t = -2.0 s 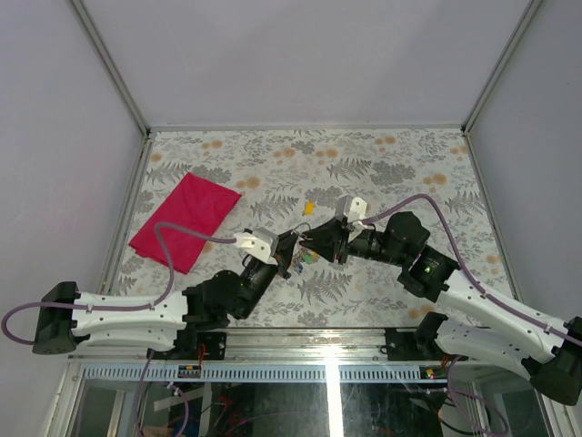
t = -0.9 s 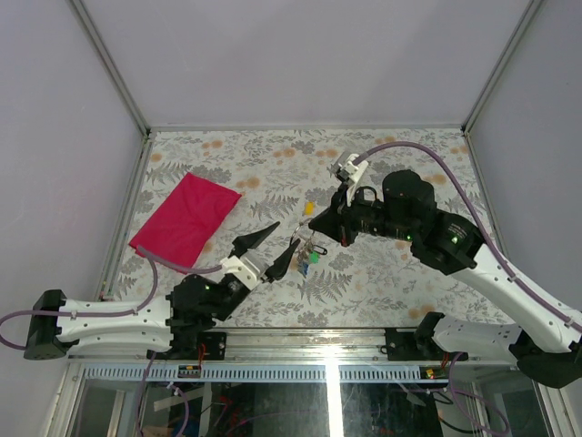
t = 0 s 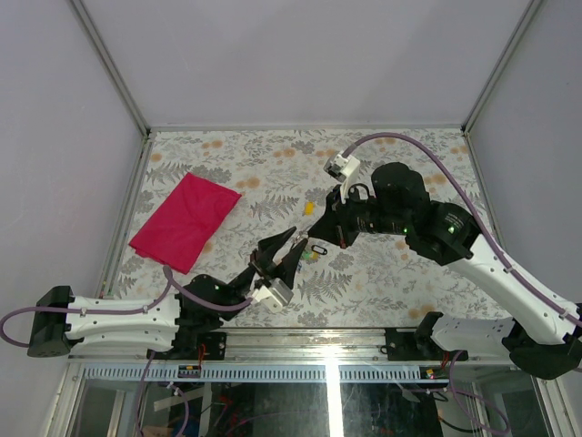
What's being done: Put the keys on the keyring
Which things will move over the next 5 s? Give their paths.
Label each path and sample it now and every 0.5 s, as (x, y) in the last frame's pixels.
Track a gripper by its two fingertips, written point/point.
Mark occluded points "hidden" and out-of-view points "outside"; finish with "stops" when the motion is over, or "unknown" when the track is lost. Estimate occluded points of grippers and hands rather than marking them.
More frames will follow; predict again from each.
metal keyring with tagged keys: (301, 246) (305, 255) (304, 251) (303, 252) (302, 248) (292, 242) (284, 243) (286, 253) (283, 244) stops
robot's left gripper: (299, 230)/(308, 240) (305, 233)/(311, 240) (306, 233)/(310, 239) (307, 234)/(309, 237) (303, 235)/(305, 237) (298, 231)/(300, 233) (277, 222)/(279, 224) (280, 231)/(282, 233) stops
robot's right gripper: (309, 231)/(309, 231) (307, 233)/(307, 233) (309, 234)/(309, 234) (309, 234)/(309, 234) (315, 226)/(322, 217) (329, 219)/(341, 213) (326, 235)/(338, 232) (316, 244)/(324, 243) (314, 240)/(319, 239) (313, 243)/(317, 242) (314, 244)/(316, 244)

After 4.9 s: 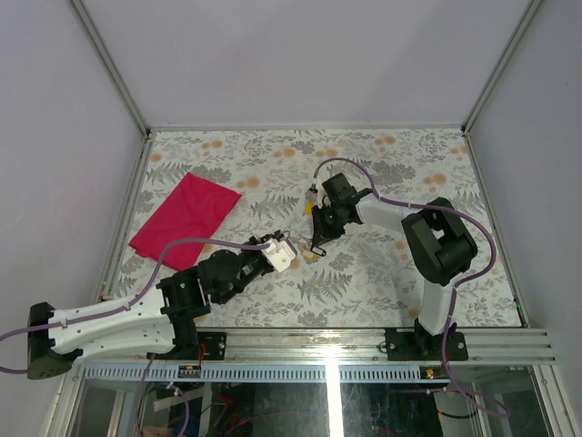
metal keyring with tagged keys: (286, 245) (286, 245) (286, 244) (281, 246) (289, 256) (299, 263) (303, 266) (305, 269) stops
key with black tag: (317, 249) (316, 250) (316, 250) (315, 225) (324, 220) (319, 237) (316, 250) (314, 261) (313, 266) (315, 267) (318, 265)
robot's left gripper: (281, 232)/(283, 234) (281, 232)/(283, 234) (280, 232)/(282, 234) (279, 234)/(281, 236) (289, 246)/(291, 248) (300, 251)/(301, 254) (306, 257)/(306, 260) stops
robot's right gripper: (315, 244)/(317, 243) (313, 244)/(316, 244) (314, 243)/(314, 243) (317, 219)/(317, 219) (326, 210)/(326, 210) (320, 230)/(320, 230) (315, 244)/(315, 244) (313, 254)/(313, 254) (313, 260)/(313, 260) (315, 265)/(315, 265) (318, 272)/(318, 272)

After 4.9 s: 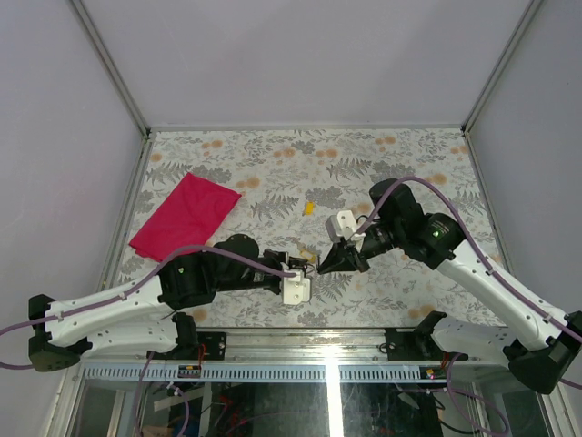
metal keyring with tagged keys: (308, 271) (309, 270) (305, 263) (298, 260) (297, 267) (297, 266) (299, 263) (305, 255) (314, 244) (333, 231) (335, 238)
key with black tag: (318, 264) (317, 269) (306, 266) (299, 257) (304, 261) (302, 262) (299, 263) (294, 266) (307, 259) (326, 245) (328, 256)
robot's left gripper: (307, 261)/(307, 264) (308, 258)/(308, 261) (302, 250)/(303, 253) (297, 245)/(298, 248) (301, 252)/(302, 255) (301, 252)/(302, 255) (300, 250)/(301, 253) (290, 246)/(292, 251) (273, 242)/(276, 250) (278, 241)/(286, 253) (274, 233)/(287, 250)
robot's right gripper: (318, 272)/(318, 272) (320, 268)/(320, 268) (322, 266)/(321, 256) (322, 263)/(325, 243) (311, 260)/(313, 240) (306, 258)/(306, 249) (303, 254)/(303, 254) (314, 240)/(314, 240) (325, 235)/(325, 235) (342, 218)/(342, 218) (344, 224)/(344, 224)

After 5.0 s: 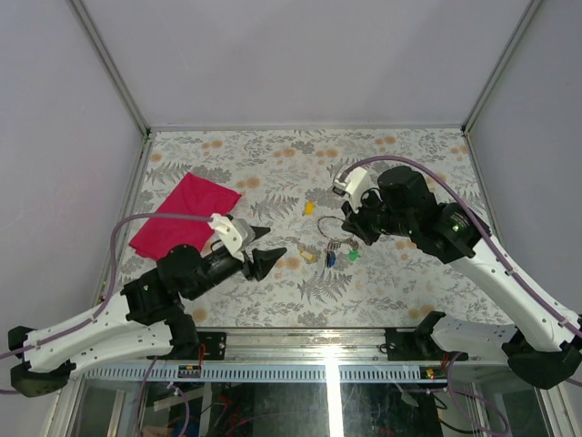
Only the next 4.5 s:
metal keyring with tagged keys: (336, 239) (320, 255) (334, 233) (359, 224) (364, 225) (369, 225) stops
key with black tag: (328, 257) (311, 274) (325, 248) (350, 235) (350, 230) stops
robot's left gripper: (272, 230)/(287, 248) (247, 209)/(275, 221) (241, 216)/(271, 222) (233, 215)/(265, 220) (232, 221)/(263, 228) (227, 225)/(259, 232) (226, 224)/(258, 228) (222, 223)/(254, 222) (209, 227)/(243, 224) (190, 232)/(222, 231)
robot's right gripper: (344, 225)/(344, 225) (331, 241)/(331, 241) (346, 216)/(346, 216) (363, 216)/(363, 216) (380, 214)/(381, 214) (390, 198)/(397, 201) (389, 187)/(409, 196) (389, 196)/(412, 203) (362, 228)/(391, 218) (391, 241)/(424, 226)

